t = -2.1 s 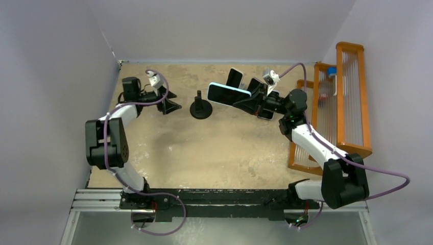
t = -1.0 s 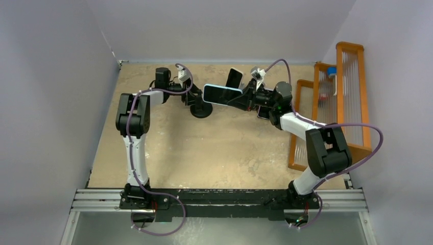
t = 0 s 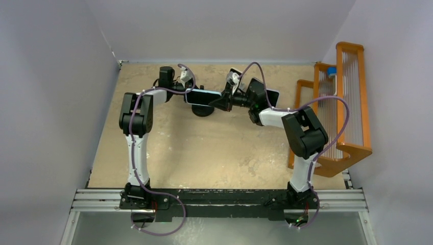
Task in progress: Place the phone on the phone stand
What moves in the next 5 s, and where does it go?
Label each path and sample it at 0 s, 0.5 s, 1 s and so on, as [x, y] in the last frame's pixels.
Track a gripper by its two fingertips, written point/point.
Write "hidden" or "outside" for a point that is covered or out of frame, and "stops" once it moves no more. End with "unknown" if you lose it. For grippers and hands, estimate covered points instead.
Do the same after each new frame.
phone with light blue case: [204, 97] [200, 100] [199, 99] [200, 98] [199, 101] [197, 106] [194, 110] [190, 112] [186, 114] [188, 123] [202, 127]
black round-base phone stand: [202, 103] [202, 103] [203, 104] [203, 104] [203, 106] [203, 108] [202, 109] [201, 110] [200, 112] [202, 113] [211, 104]
robot's left gripper: [207, 97]/[207, 99] [206, 99]/[206, 101] [206, 98]/[206, 100] [207, 99]/[207, 101] [207, 100]/[207, 102] [206, 102]/[206, 104] [205, 104]/[205, 106] [204, 105]/[204, 107] [200, 109]/[200, 111] [202, 114]/[202, 115] [204, 114]/[204, 114]
robot's right gripper: [209, 102]/[210, 101] [205, 106]/[205, 105] [205, 103]/[205, 102] [204, 100]/[205, 99] [205, 106]/[205, 105] [202, 113]/[202, 112] [198, 117]/[199, 115] [195, 121]/[196, 120] [188, 121]/[188, 120] [197, 128]/[199, 125] [209, 133]/[209, 132]

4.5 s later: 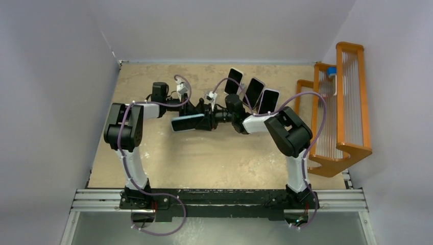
phone with light blue case: [188, 122] [202, 126] [211, 128] [214, 128] [215, 131] [215, 132] [215, 132] [214, 133] [214, 131] [214, 129] [215, 126]
black round-base phone stand: [202, 113] [211, 104] [216, 98] [215, 96] [216, 96] [215, 94] [214, 92] [213, 93] [207, 101] [201, 109] [200, 118]
robot's left gripper: [201, 114]/[201, 114] [203, 114]/[203, 115] [205, 105]/[206, 107] [211, 96]/[212, 99] [218, 98]/[220, 102] [221, 89]/[224, 93] [218, 88]/[221, 91] [211, 86]/[218, 89] [211, 82]/[219, 85] [204, 94]/[205, 95] [206, 120]/[207, 129]
robot's right gripper: [196, 127]/[198, 124] [208, 133]/[209, 132] [218, 136]/[218, 135] [221, 138]/[222, 137] [221, 139]/[222, 138] [221, 139]/[222, 138] [221, 140]/[222, 139] [221, 141]/[222, 140] [221, 142]/[222, 141] [221, 142]/[221, 141] [220, 133]/[220, 132]

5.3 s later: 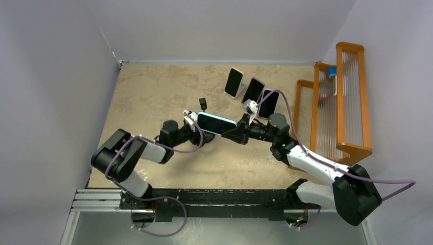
phone with light blue case: [217, 125] [221, 123] [223, 122] [225, 120] [226, 118] [227, 117] [228, 116] [224, 116] [217, 116] [204, 110] [197, 111]
black round-base phone stand: [204, 125] [198, 122] [189, 114] [195, 117] [197, 117] [197, 118] [200, 124] [205, 126] [197, 120] [196, 117] [195, 117]
robot's left gripper: [202, 124]/[211, 135] [197, 117]/[200, 118] [191, 106]/[193, 108] [201, 113]/[204, 120] [192, 112]/[206, 117] [192, 109]/[194, 110] [203, 117]/[203, 126] [209, 113]/[210, 115] [203, 112]/[203, 114] stops
robot's right gripper: [222, 133]/[223, 132] [225, 133]/[226, 132] [228, 132]/[229, 131] [229, 129]/[230, 128] [229, 129]/[229, 128] [230, 128]/[231, 127] [231, 127]/[232, 126] [230, 127]/[231, 126] [224, 123]/[224, 122] [211, 116]/[211, 115] [203, 111]/[203, 110]

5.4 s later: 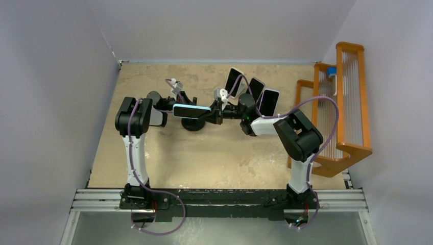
phone with light blue case: [192, 112] [189, 117] [185, 124] [183, 124] [188, 122] [191, 120] [200, 120] stops
robot's right gripper: [199, 117]/[199, 115] [197, 129]/[197, 127] [189, 134]/[190, 133] [188, 133]/[188, 132] [195, 129]/[196, 128] [204, 129]/[214, 122] [225, 120]/[232, 123] [221, 108]/[222, 119] [210, 109]/[214, 124] [208, 111]/[212, 126] [205, 108]/[208, 122]

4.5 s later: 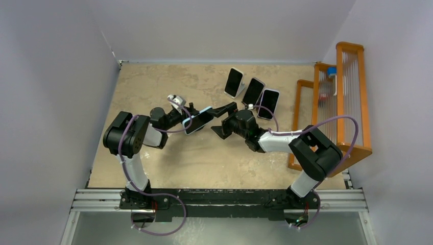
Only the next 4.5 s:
phone with light blue case: [199, 120] [199, 120] [199, 120] [199, 120] [199, 119] [200, 119] [202, 108] [206, 93] [208, 90] [208, 89]
black round-base phone stand: [196, 118] [196, 118] [196, 118] [196, 118] [196, 118] [197, 117] [201, 107] [205, 93] stops
robot's left gripper: [196, 109]/[199, 111] [197, 109]/[199, 111] [197, 109]/[199, 111] [197, 108]/[199, 110] [196, 108]/[198, 110] [197, 108]/[199, 110] [203, 98]/[205, 101] [208, 82]/[210, 85] [189, 91]/[199, 99] [168, 107]/[183, 115]
robot's right gripper: [208, 111]/[212, 126] [205, 108]/[208, 122] [207, 109]/[210, 123] [204, 107]/[207, 120] [202, 108]/[206, 122] [203, 110]/[209, 124] [231, 93]/[235, 106] [243, 93]/[248, 105] [244, 96]/[253, 106] [250, 104]/[262, 112]

